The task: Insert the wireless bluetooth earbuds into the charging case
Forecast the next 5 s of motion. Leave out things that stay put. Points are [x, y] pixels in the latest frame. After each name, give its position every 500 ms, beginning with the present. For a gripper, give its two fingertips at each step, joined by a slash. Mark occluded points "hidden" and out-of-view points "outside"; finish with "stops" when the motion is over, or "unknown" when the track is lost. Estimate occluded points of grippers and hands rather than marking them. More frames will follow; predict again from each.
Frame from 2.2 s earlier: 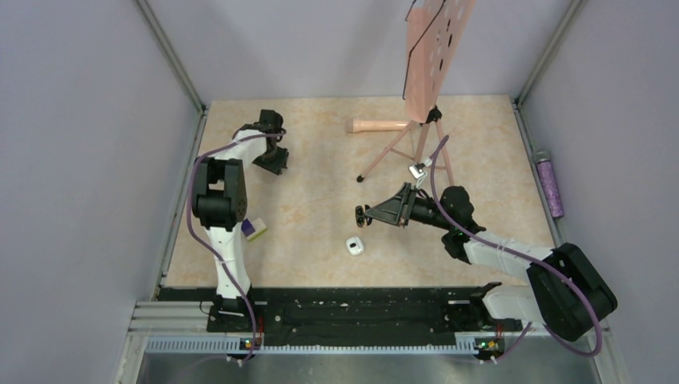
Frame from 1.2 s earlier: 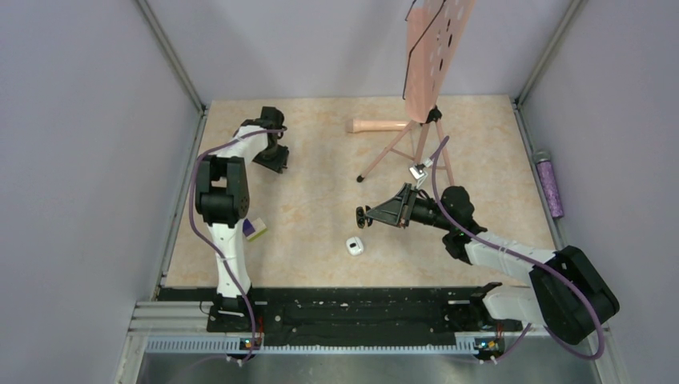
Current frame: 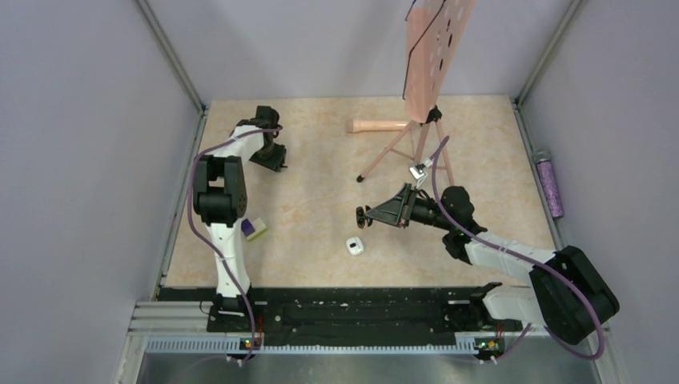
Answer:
black charging case: [362, 216] [362, 216] [362, 216] [356, 211] [343, 205] [329, 199] [353, 211] [379, 225] [390, 231] stops
black earbud: [284, 167] [284, 167] [282, 172] [278, 174] hidden hidden hidden [328, 205] stops
robot's left gripper: [277, 170]/[281, 163] [277, 170]/[280, 165] [276, 172]/[278, 168] [273, 171]/[276, 167] [285, 167]/[290, 165] [292, 172]/[297, 171] [320, 200]/[325, 201] [308, 206]/[332, 212] [314, 206]/[331, 207] [321, 193]/[336, 198] [323, 197]/[333, 201]
robot's right gripper: [367, 213]/[368, 214] [367, 213]/[368, 213] [367, 212]/[368, 213] [364, 208]/[365, 209] [334, 195]/[334, 197] [334, 193]/[334, 195] [380, 213]/[382, 215] [393, 226]/[396, 228] stops

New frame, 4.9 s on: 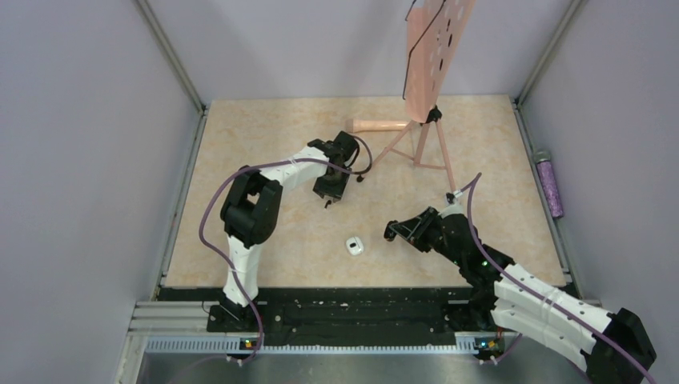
black charging case: [390, 231] [390, 231] [390, 231] [390, 231] [390, 231] [386, 231] [374, 227] [365, 216] [360, 203] [359, 196] [360, 194]
black earbud: [328, 205] [328, 205] [328, 205] [328, 205] [328, 205] [327, 195] hidden hidden [353, 187] [356, 190] [358, 193]
robot's left gripper: [323, 197]/[334, 200] [324, 200]/[332, 203] [325, 203]/[331, 205] [325, 202]/[333, 205] [328, 202]/[331, 203] [327, 191]/[330, 192] [323, 162]/[327, 162] [341, 169]/[345, 170] [347, 179]/[350, 181] [354, 191]/[357, 194] [358, 193]/[360, 195]
robot's right gripper: [393, 226]/[396, 228] [393, 226]/[396, 228] [393, 226]/[396, 228] [393, 226]/[396, 228] [393, 226]/[396, 228] [390, 227]/[393, 229] [378, 223]/[379, 225] [368, 212]/[369, 215] [366, 196]/[366, 199] [366, 191]/[366, 194] [366, 189]/[366, 192]

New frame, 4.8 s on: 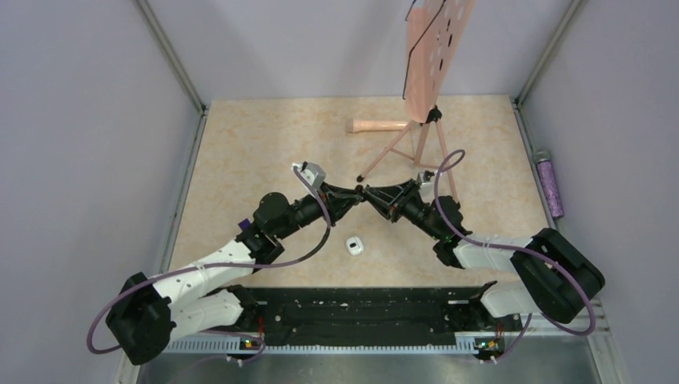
robot's left gripper: [358, 193]/[360, 195] [357, 192]/[359, 194] [355, 189]/[357, 191] [356, 191]/[359, 194] [357, 192]/[360, 195] [356, 192]/[359, 195] [356, 193]/[359, 197] [350, 187]/[363, 200] [344, 182]/[357, 194] [336, 177]/[355, 187] [340, 188]/[360, 200]

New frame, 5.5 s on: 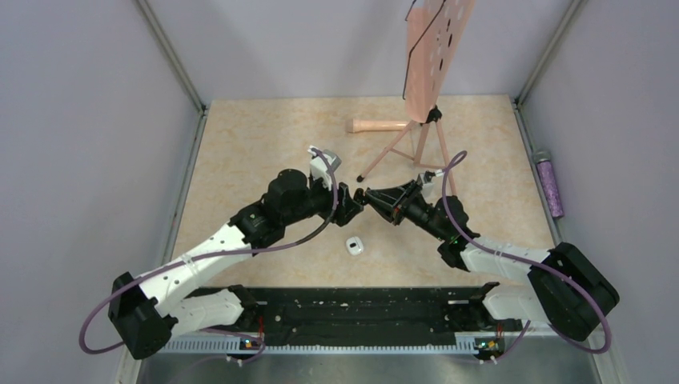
robot's left gripper: [346, 195]/[363, 207] [342, 194]/[358, 203] [336, 192]/[353, 200] [332, 189]/[349, 196] [332, 195]/[349, 207] [337, 197]/[354, 209] [336, 193]/[353, 204] [334, 190]/[352, 199] [330, 190]/[348, 199] [337, 194]/[354, 205] [338, 190]/[355, 199]

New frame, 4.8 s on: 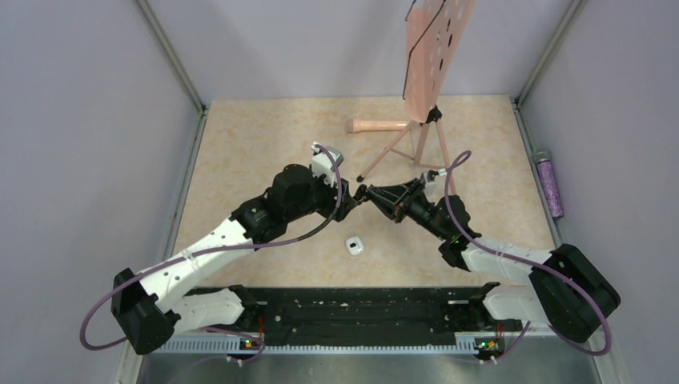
robot's left gripper: [339, 191]/[356, 201] [335, 187]/[352, 195] [332, 183]/[350, 190] [316, 180]/[340, 179] [344, 217]/[359, 209] [351, 214]/[360, 201] [358, 213]/[365, 201] [360, 207]/[365, 199] [361, 205]/[364, 199] [363, 205]/[365, 201] [364, 208]/[367, 205]

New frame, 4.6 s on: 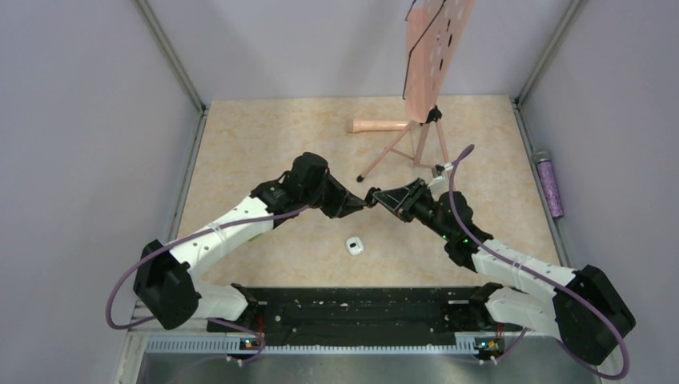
black charging case: [372, 197] [368, 198] [365, 201] [363, 202] [362, 202] [358, 204] [356, 206] [357, 202] [358, 200] [358, 201] [356, 207]
robot's left gripper: [363, 206]/[365, 202] [364, 210]/[366, 207] [358, 214]/[363, 210] [356, 213]/[361, 209] [353, 213]/[358, 209] [349, 214]/[354, 212] [347, 215]/[351, 214] [348, 212]/[354, 211] [351, 212]/[356, 211] [347, 209]/[357, 207] [341, 204]/[356, 201]
robot's right gripper: [375, 194]/[377, 196] [370, 194]/[372, 196] [367, 198]/[369, 199] [366, 198]/[367, 199] [364, 199]/[365, 200] stops

